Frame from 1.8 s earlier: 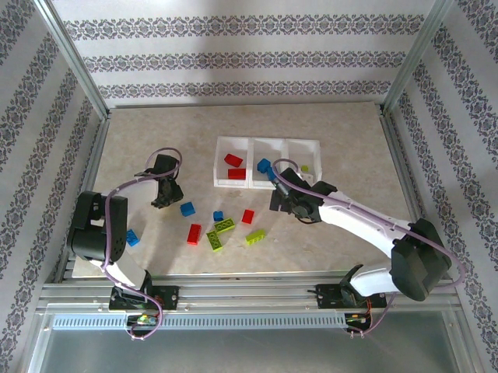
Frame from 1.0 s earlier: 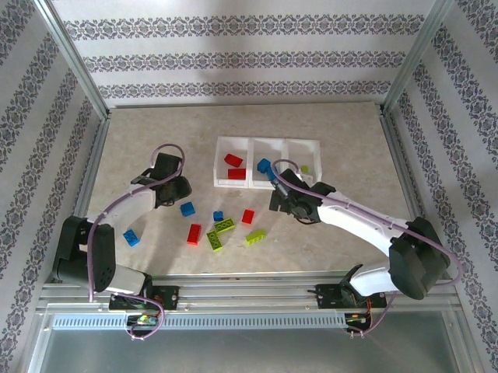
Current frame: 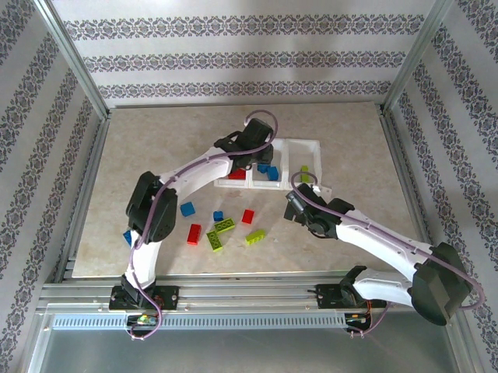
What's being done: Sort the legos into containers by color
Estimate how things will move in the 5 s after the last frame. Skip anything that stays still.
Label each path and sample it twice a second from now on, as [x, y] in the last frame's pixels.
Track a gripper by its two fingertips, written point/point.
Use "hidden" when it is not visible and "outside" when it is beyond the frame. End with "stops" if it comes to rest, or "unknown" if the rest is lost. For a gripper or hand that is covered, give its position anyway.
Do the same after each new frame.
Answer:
robot's left gripper: [258, 152]/[267, 153] [265, 151]/[275, 152] [262, 152]/[278, 154] [241, 142]/[270, 144] [197, 160]/[227, 158] [166, 185]/[195, 178] [158, 211]/[185, 200] [153, 228]/[176, 213] stops
robot's right gripper: [294, 210]/[322, 219] [296, 210]/[323, 220] [296, 210]/[323, 220] [292, 210]/[320, 219] [280, 208]/[308, 215] [267, 207]/[295, 212] [250, 205]/[277, 207] [216, 213]/[238, 209] [210, 219]/[229, 214] [212, 218]/[226, 215] [214, 216]/[222, 214]

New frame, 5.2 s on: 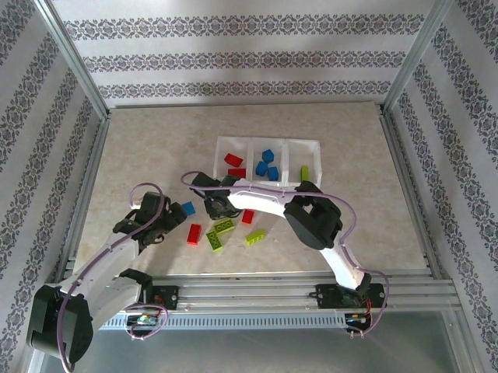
robot's left gripper: [156, 229]/[179, 214] [157, 229]/[179, 213] [157, 228]/[180, 213] [158, 228]/[180, 212] [161, 227]/[184, 213] [166, 229]/[189, 219] [177, 236]/[200, 232] [184, 238]/[202, 235] [187, 236]/[198, 234] [190, 228]/[198, 227] [205, 196]/[213, 195]
robot's right gripper: [218, 212]/[226, 210] [236, 189]/[244, 188] [264, 170]/[272, 169] [267, 162]/[275, 162] [265, 162]/[277, 161] [266, 159]/[285, 159] [273, 173]/[301, 175] [280, 182]/[309, 187] [279, 182]/[308, 188] [273, 183]/[301, 188] [271, 192]/[299, 197]

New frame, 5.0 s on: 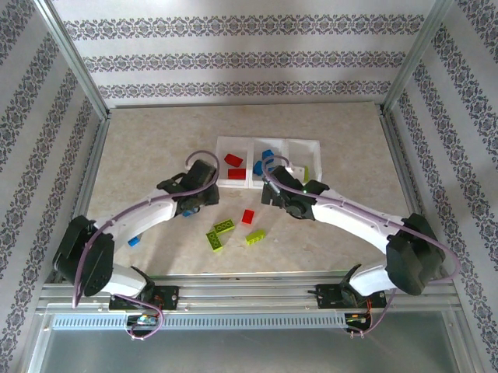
robot's left gripper: [206, 195]/[213, 194] [226, 165]/[234, 166] [228, 163]/[240, 164] [223, 156]/[239, 157] [202, 158]/[230, 157] [181, 167]/[210, 163] [176, 173]/[205, 168] [176, 178]/[204, 172] stops
robot's right gripper: [271, 193]/[299, 197] [275, 204]/[303, 210] [274, 205]/[302, 212] [265, 214]/[293, 220] [256, 228]/[283, 233] [248, 233]/[274, 236] [244, 237]/[269, 239] [252, 239]/[267, 241] [249, 238]/[268, 240] [253, 230]/[265, 231] [259, 230]/[264, 230]

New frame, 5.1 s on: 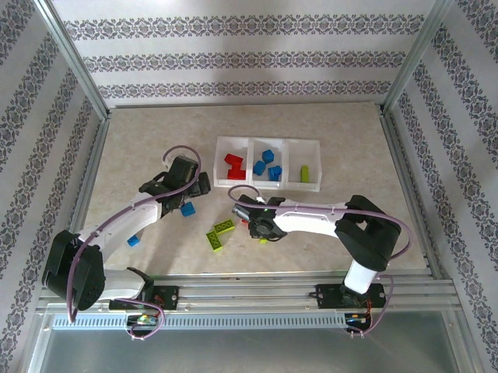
lime green lego brick: [263, 234] [281, 208] [302, 178] [303, 166] [298, 169] [297, 171] hidden [297, 172] stops
robot's left gripper: [174, 187]/[202, 181] [163, 207]/[190, 199] [161, 208]/[187, 198] [161, 209]/[187, 199] [160, 211]/[187, 201] [159, 211]/[186, 201] [160, 212]/[186, 202] [158, 218]/[183, 206] [155, 220]/[180, 207] [153, 222]/[177, 208] [151, 225]/[175, 209]
robot's right gripper: [261, 229]/[267, 229] [273, 204]/[278, 205] [303, 168]/[308, 168] [302, 157]/[306, 158] [296, 161]/[303, 161] [295, 162]/[305, 163] [284, 162]/[307, 164] [245, 199]/[273, 196] [223, 230]/[250, 224] [213, 239]/[237, 233] [210, 243]/[231, 237]

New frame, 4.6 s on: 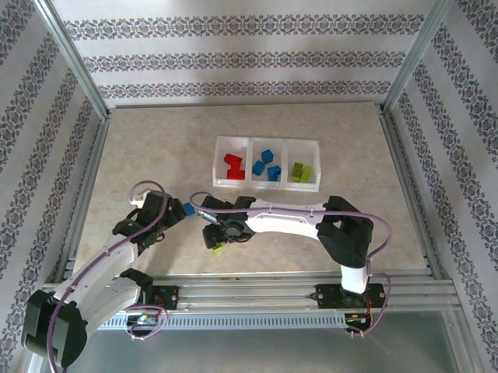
robot's right gripper: [213, 241]/[236, 234] [210, 243]/[230, 237] [207, 247]/[221, 242] [209, 248]/[221, 243] [212, 247]/[219, 243] [221, 223]/[228, 220] [251, 182]/[258, 181] [282, 164]/[289, 164] [293, 163]/[300, 163] [295, 159]/[302, 160] [296, 160]/[306, 161]

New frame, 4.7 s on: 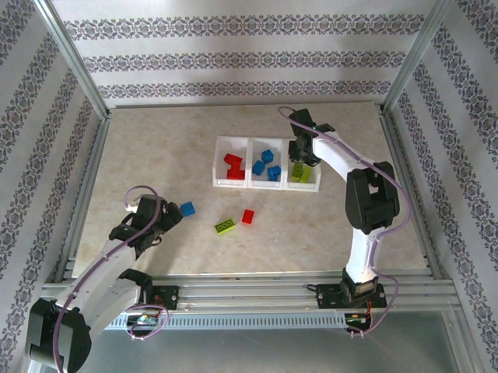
blue square lego brick: [188, 209] [188, 209] [188, 209] [188, 209] [188, 209] [188, 209] [188, 209] hidden hidden [263, 165] [267, 165]
robot's left gripper: [152, 228]/[174, 212] [151, 228]/[174, 211] [154, 224]/[177, 209] [163, 214]/[187, 202] [175, 207]/[197, 200] [180, 211]/[196, 207] [185, 204]/[196, 202] [220, 166]/[232, 166] [252, 155]/[263, 157] [256, 154]/[269, 157] [257, 153]/[273, 157]
robot's right gripper: [298, 158]/[305, 159] [295, 160]/[308, 161] [296, 156]/[313, 158] [282, 174]/[311, 175] [284, 180]/[313, 183] [284, 180]/[313, 183] [285, 181]/[313, 184] [293, 181]/[322, 187] [299, 179]/[328, 187] stops

